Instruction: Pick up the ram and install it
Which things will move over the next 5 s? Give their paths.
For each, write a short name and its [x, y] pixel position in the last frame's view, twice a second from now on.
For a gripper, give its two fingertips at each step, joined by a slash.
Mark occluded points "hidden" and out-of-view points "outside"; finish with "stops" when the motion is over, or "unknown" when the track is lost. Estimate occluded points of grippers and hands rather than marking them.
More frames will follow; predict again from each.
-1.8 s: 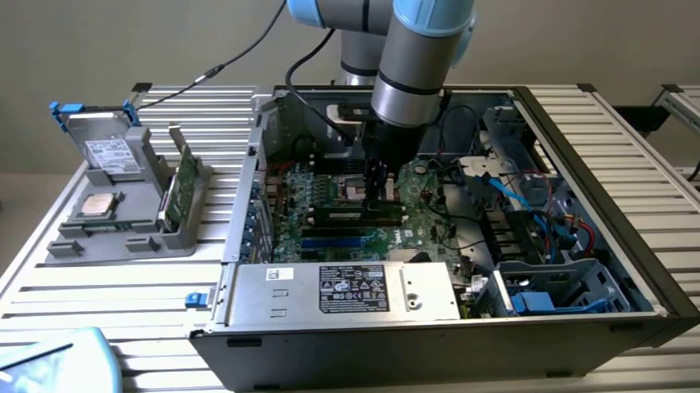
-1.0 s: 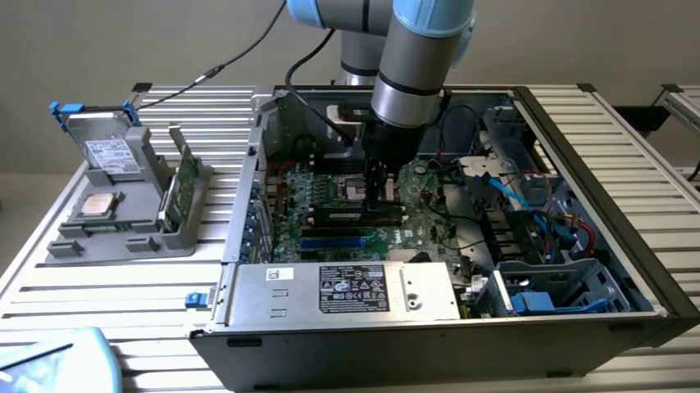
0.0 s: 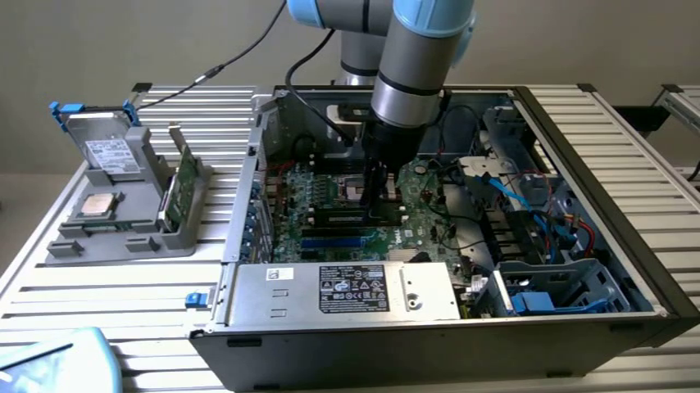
gripper: [367, 206]/[370, 222] [366, 202]/[369, 218] [363, 197]/[366, 213] [361, 194]/[364, 210] [361, 194]/[364, 210] [362, 200]/[363, 205] [362, 202]/[362, 202] [362, 202]/[362, 202] [362, 202]/[362, 202] [363, 203]/[363, 203] [372, 204]/[373, 204]

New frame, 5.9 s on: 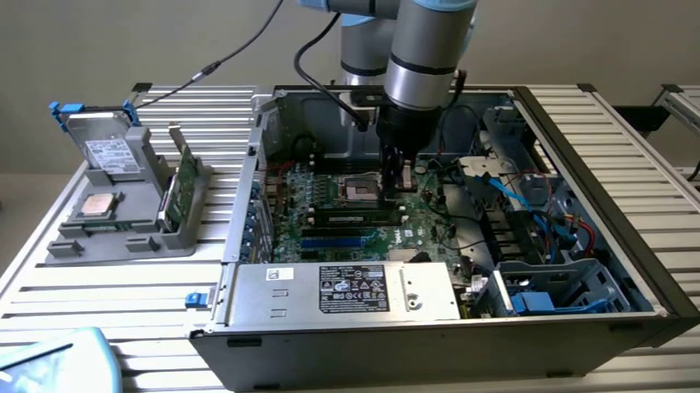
gripper: [385, 206]/[386, 206] [385, 210]/[385, 210] [384, 213]/[385, 213] [385, 210]/[385, 211] [384, 207]/[384, 207] [380, 207]/[380, 207] [376, 207]/[376, 207] [372, 207]/[372, 207] [367, 207]/[367, 207] [363, 207]/[363, 207] [360, 208]/[360, 208]

